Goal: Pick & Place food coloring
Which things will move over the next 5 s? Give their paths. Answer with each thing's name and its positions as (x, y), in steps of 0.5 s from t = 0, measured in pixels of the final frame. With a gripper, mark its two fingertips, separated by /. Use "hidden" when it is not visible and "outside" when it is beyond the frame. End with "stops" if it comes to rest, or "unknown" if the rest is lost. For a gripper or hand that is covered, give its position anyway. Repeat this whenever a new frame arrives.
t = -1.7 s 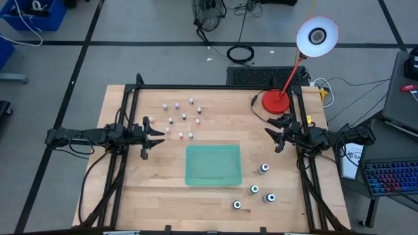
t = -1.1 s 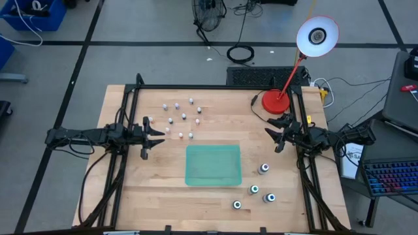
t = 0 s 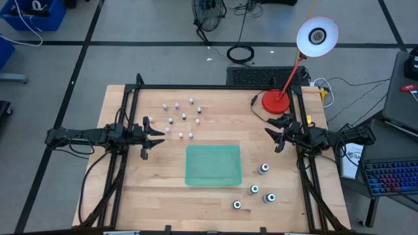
robot's left gripper: (166, 134)/(166, 140) (166, 135)/(166, 140) (166, 134)/(166, 140) (166, 134)/(166, 140) (165, 132)/(165, 138) (162, 126)/(162, 131) (154, 115)/(156, 119) (145, 119)/(151, 124) (147, 118)/(154, 123) stops

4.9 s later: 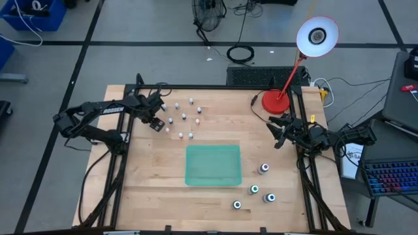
robot's left gripper: (149, 119)/(155, 124) (149, 119)/(155, 124) (154, 121)/(155, 122) (181, 125)/(181, 128) (202, 156)/(202, 159) (205, 161)/(205, 163) (203, 144)/(202, 156) (171, 96)/(176, 106) (157, 100)/(164, 106) (163, 105)/(169, 110) (161, 103)/(167, 107)

